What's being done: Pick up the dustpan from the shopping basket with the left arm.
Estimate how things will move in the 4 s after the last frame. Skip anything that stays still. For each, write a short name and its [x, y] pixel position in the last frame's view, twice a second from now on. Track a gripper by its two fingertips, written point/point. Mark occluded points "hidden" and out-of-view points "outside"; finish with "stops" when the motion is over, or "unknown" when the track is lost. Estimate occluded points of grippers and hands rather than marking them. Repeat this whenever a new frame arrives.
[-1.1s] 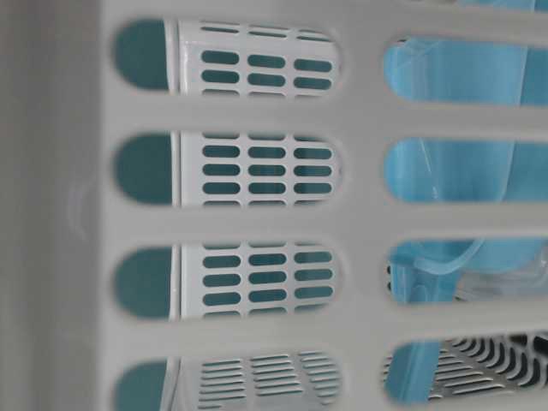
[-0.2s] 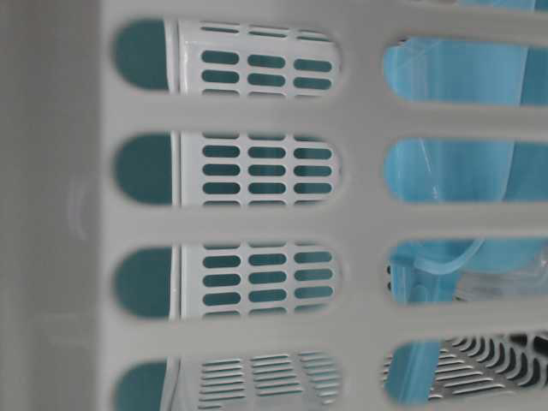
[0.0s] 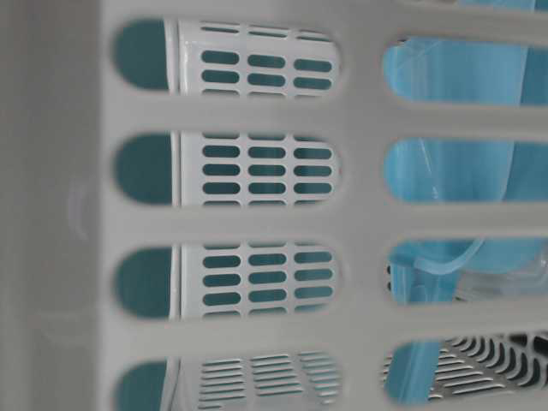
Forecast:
blue plastic dustpan: [469, 156] [469, 156] [470, 155] [472, 154] [351, 147] hidden hidden hidden hidden
black robot gripper: outside outside [392, 319]/[344, 290] [467, 329]/[420, 308] [370, 303]/[344, 293] outside outside outside outside

